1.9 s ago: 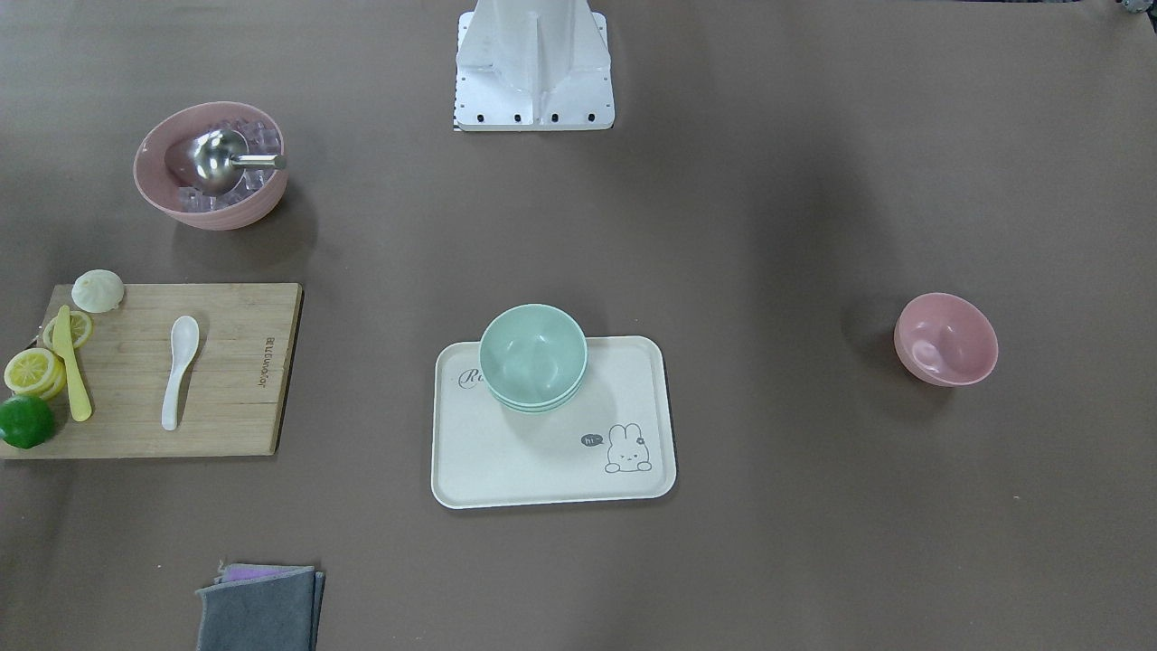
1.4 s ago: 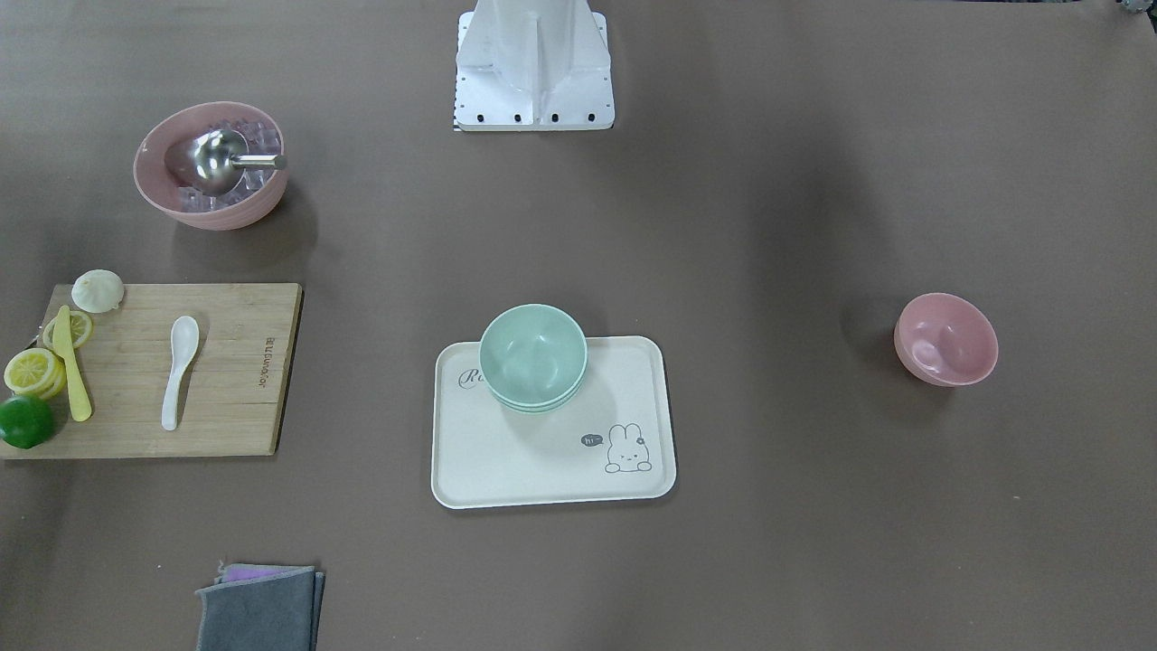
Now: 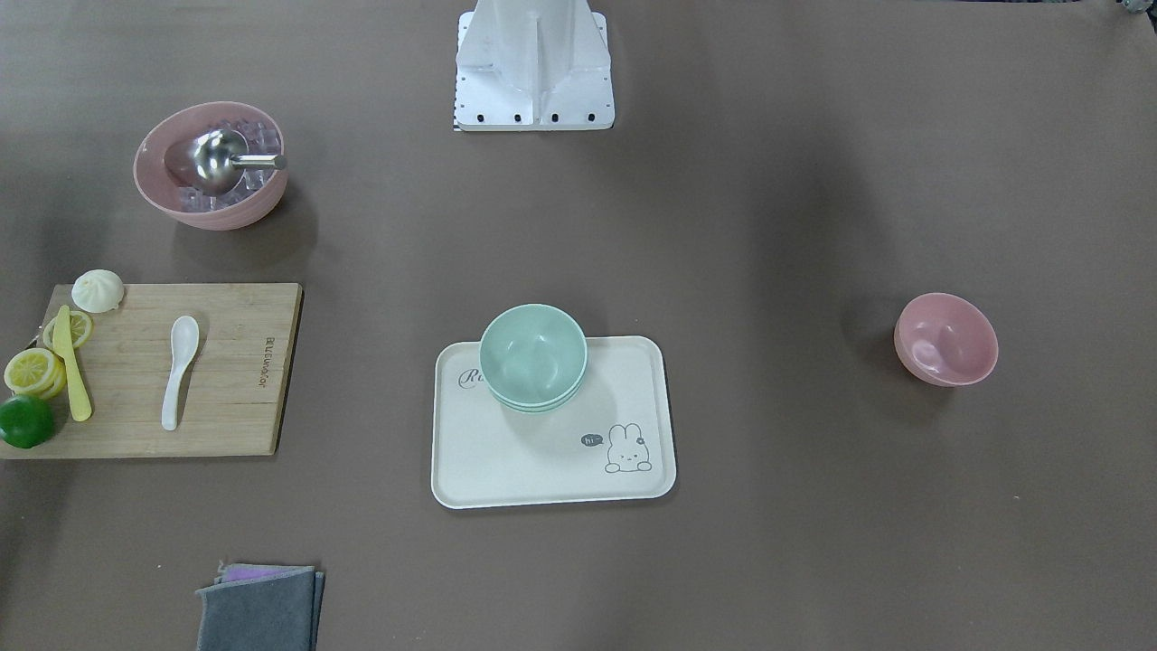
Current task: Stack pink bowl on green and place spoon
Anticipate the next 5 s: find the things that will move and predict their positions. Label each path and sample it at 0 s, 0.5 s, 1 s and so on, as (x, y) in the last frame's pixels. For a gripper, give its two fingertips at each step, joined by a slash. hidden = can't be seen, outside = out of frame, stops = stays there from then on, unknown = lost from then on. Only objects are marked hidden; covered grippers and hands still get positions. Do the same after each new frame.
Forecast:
small pink bowl: (946, 340) (946, 340) (944, 340) (940, 340) (936, 340) (902, 343) (801, 348) (677, 344) (625, 339) (573, 334) (541, 336)
robot's left gripper: outside outside/(1087, 288) (1091, 344)/(1027, 339) (1036, 352)/(979, 347) (1001, 351)/(964, 346) (948, 344)/(946, 344) (846, 359)/(844, 359) (713, 350)/(710, 350) (639, 341)/(637, 341) (604, 338)/(601, 338) (584, 342)/(581, 342)
robot's right gripper: outside outside (59, 345)/outside (83, 343)/(3, 350) (91, 342)/(11, 350) (120, 350)/(42, 359) (182, 370)/(111, 377) (199, 376)/(130, 381) (202, 380)/(135, 383) (207, 380)/(143, 383) (210, 378)/(151, 381)

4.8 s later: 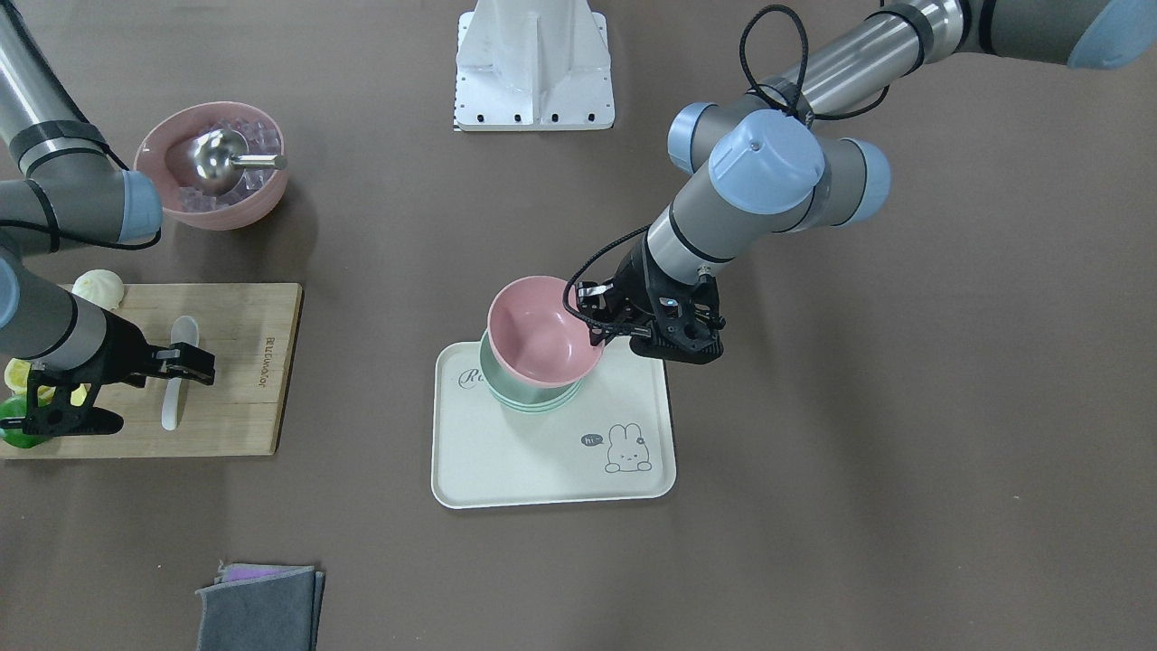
small pink bowl: (544, 331) (538, 341) (532, 351) stops
white spoon: (179, 367) (188, 369) (210, 370) (348, 362) (464, 357) (483, 360) (501, 363) (512, 365) stops
robot's left gripper: (593, 341)/(590, 341) (582, 344)/(578, 344) (651, 363)/(594, 352) (836, 360)/(776, 339) (931, 345)/(874, 321) (935, 344)/(878, 320) (972, 353)/(914, 331) (1073, 358)/(1008, 339) outside/(1122, 316) outside outside
robot's right gripper: (211, 379)/(148, 381) (205, 380)/(163, 380) (204, 386)/(199, 386) (328, 389)/(323, 388) (484, 370)/(479, 369) (530, 370)/(510, 367) (354, 392)/(289, 393) (77, 416)/outside outside outside outside

